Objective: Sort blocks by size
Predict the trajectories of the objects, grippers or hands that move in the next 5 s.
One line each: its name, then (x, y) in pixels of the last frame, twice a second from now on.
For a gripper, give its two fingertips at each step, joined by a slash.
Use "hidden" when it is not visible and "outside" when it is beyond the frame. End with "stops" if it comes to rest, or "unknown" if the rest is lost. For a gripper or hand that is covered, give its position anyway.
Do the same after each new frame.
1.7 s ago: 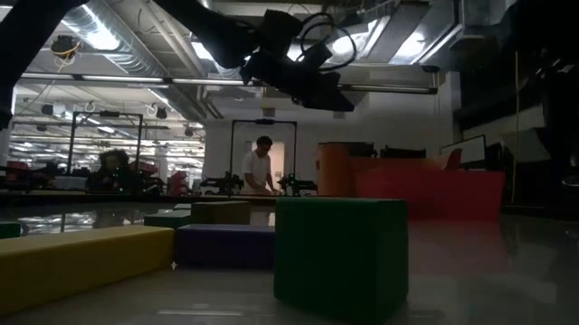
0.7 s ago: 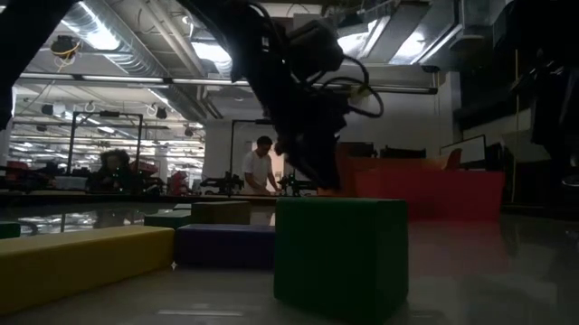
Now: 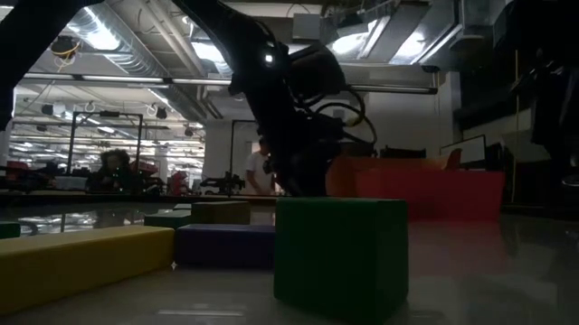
robot's left gripper: (313, 212)/(322, 216) (354, 163)/(360, 161) (396, 141)/(408, 138) (343, 165)/(341, 169) (340, 197)/(335, 202) (328, 208)/(321, 211) (322, 212)/(317, 216) (324, 188)/(323, 188) (369, 102)/(372, 103) (353, 122)/(362, 123) (354, 120)/(363, 121)
robot's right gripper: (577, 123)/(546, 137) (571, 123)/(541, 136) (569, 123)/(540, 136) (570, 124)/(539, 136) (569, 123)/(539, 135) (570, 123)/(539, 136) outside/(549, 137) outside outside outside outside

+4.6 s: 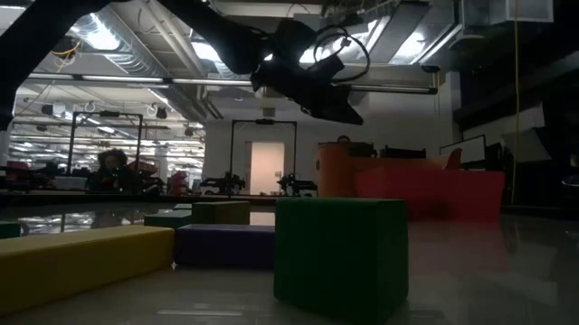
robot's left gripper: (354, 121)/(362, 122) (354, 120)/(363, 121) (356, 120)/(364, 121) (329, 81)/(334, 76) (218, 71)/(216, 56) (170, 63)/(163, 45) (71, 59)/(73, 42) outside outside outside outside
robot's right gripper: outside outside outside outside (442, 149)/(432, 140) (371, 118)/(367, 109) (375, 133)/(375, 122) (369, 136)/(369, 128) (373, 139)/(373, 132) (368, 138)/(367, 135) (364, 119)/(359, 128)

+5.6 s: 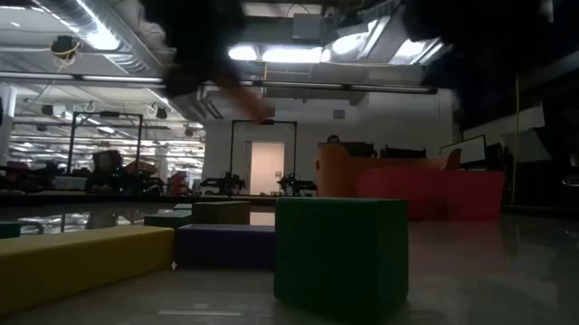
long orange block: (244, 99) (320, 90) (339, 104) hidden hidden hidden hidden hidden hidden hidden hidden
robot's left gripper: (237, 93)/(239, 88) (324, 83)/(326, 81) (344, 113)/(348, 111) (359, 95)/(363, 93) (364, 106)/(368, 104) (364, 106)/(368, 104) (364, 107)/(368, 105) (364, 107)/(368, 105) (364, 107)/(368, 105) (363, 76)/(366, 73) (313, 65)/(314, 62)
robot's right gripper: (510, 86)/(479, 109) outside outside outside outside outside outside outside outside outside (439, 161)/(435, 150)

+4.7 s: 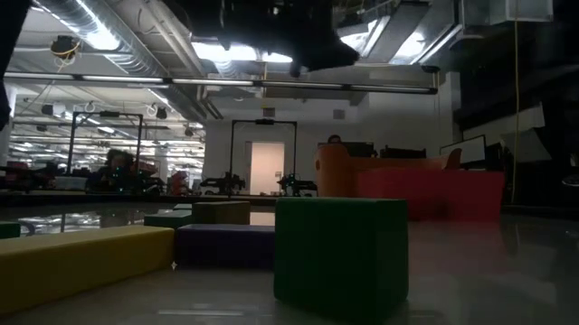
flat red block: hidden hidden hidden hidden hidden hidden hidden hidden (303, 137) (328, 122) hidden
robot's left gripper: (356, 61)/(359, 58) (265, 81)/(266, 77) (179, 139)/(178, 136) (186, 157)/(184, 156) (211, 149)/(203, 151) (220, 149)/(206, 152) (214, 202)/(187, 208) (204, 214)/(193, 216) (284, 158)/(276, 163) (337, 101)/(338, 108) (334, 104)/(340, 111)
robot's right gripper: outside (391, 142)/(389, 132) (372, 143)/(370, 134) (379, 157)/(376, 147) (385, 162)/(384, 157) (385, 162)/(385, 157) (386, 135)/(387, 131) (383, 109)/(384, 108) (425, 103)/(420, 99) (424, 80)/(424, 78) (415, 79)/(416, 78)

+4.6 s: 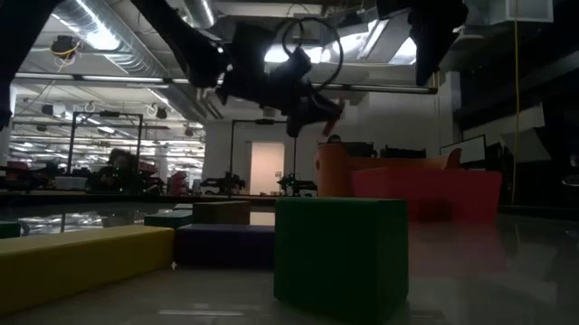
flat green block: (197, 211) (197, 211) (197, 211) (197, 211) (197, 211) (197, 211) (174, 214) (230, 176) (323, 114) (352, 141) hidden
robot's left gripper: (339, 108)/(341, 115) (320, 107)/(327, 113) (215, 149)/(226, 146) (187, 166)/(212, 162) (169, 196)/(199, 195) (178, 207)/(209, 206) (171, 220)/(191, 221) (227, 190)/(241, 189) (344, 101)/(353, 93) (345, 109)/(356, 102) (308, 126)/(324, 114)
robot's right gripper: (424, 80)/(424, 78) (411, 81)/(413, 81) (408, 100)/(410, 99) (415, 105)/(414, 103) (443, 84)/(437, 80) (465, 110)/(462, 108) (460, 103)/(455, 109) (449, 100)/(446, 109) (435, 140)/(431, 149) (414, 102)/(407, 111) (427, 103)/(413, 112)

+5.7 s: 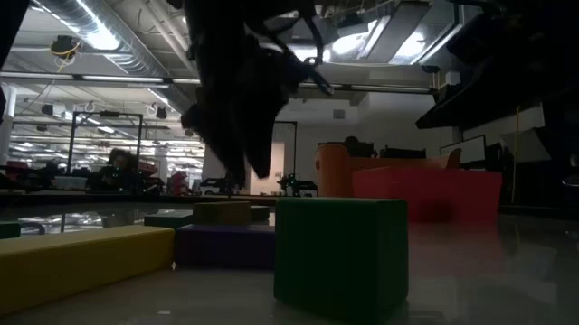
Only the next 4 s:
small dark block: (256, 213) (258, 212) (283, 190) (378, 111) hidden hidden hidden hidden hidden
robot's left gripper: (243, 178)/(263, 176) (234, 211)/(253, 215) (293, 197)/(304, 194) (366, 114)/(374, 109) (348, 125)/(362, 114) (302, 122)/(329, 97) (137, 142)/(192, 131) (145, 202)/(197, 198) (166, 222)/(215, 219)
robot's right gripper: (437, 110)/(420, 120) (459, 80)/(431, 95) (483, 101)/(451, 112) (480, 95)/(449, 106) (482, 94)/(450, 105) (486, 108)/(454, 118) (488, 110)/(455, 120) stops

